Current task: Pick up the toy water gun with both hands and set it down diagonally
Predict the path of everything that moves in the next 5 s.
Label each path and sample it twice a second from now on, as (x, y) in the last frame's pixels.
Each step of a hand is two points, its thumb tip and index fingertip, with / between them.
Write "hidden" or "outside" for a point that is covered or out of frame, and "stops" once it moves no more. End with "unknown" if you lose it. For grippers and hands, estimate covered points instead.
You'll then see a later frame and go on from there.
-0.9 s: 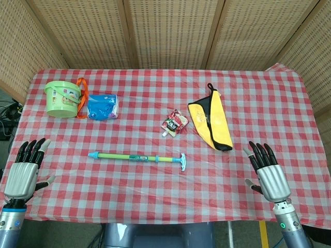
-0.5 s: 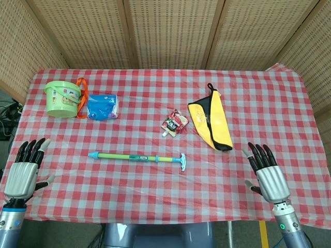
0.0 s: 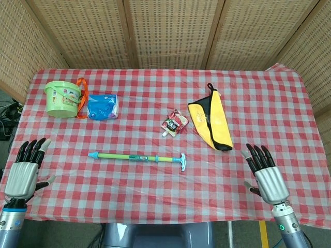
green and blue toy water gun: (138, 158) (138, 158) (138, 158) (138, 158) (138, 158) (139, 157) (141, 156) (137, 153) (131, 147) (131, 144) (130, 137)
left robot hand: (55, 177)/(50, 139) (54, 176)/(49, 138) (52, 174)/(46, 137) (51, 172)/(44, 135) (51, 171)/(44, 134) (51, 171)/(44, 135) (52, 172)/(45, 135) (53, 172)/(46, 135) (63, 157)/(57, 119) (79, 151)/(79, 122) (92, 147)/(93, 127)
right robot hand: (245, 182)/(242, 151) (217, 175)/(210, 141) (191, 172)/(184, 142) (172, 170)/(167, 148) (167, 165)/(164, 151) (169, 163)/(167, 152) (173, 161)/(171, 150) (172, 157)/(170, 145) (168, 150)/(165, 138) (166, 148)/(163, 136) (164, 143)/(162, 131)

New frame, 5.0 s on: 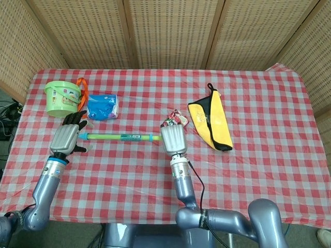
green and blue toy water gun: (130, 137) (134, 134) (136, 136) (136, 136) (137, 136) (139, 134) (144, 131) (151, 128) (159, 129) (165, 135) (167, 138)
left robot hand: (92, 147)/(93, 127) (99, 143)/(100, 127) (99, 141)/(100, 130) (97, 141)/(97, 131) (92, 143)/(91, 133) (84, 145)/(83, 136) (82, 145)/(81, 135) (82, 144)/(82, 135) (87, 144)/(88, 129) (89, 146)/(89, 119) (75, 159)/(70, 124)
right robot hand: (164, 143)/(162, 131) (169, 140)/(167, 129) (172, 141)/(169, 130) (175, 140)/(172, 129) (181, 138)/(179, 127) (193, 134)/(191, 122) (206, 128)/(204, 116) (217, 125)/(217, 112) (225, 125)/(226, 112) (232, 130)/(237, 107) (232, 141)/(241, 107)

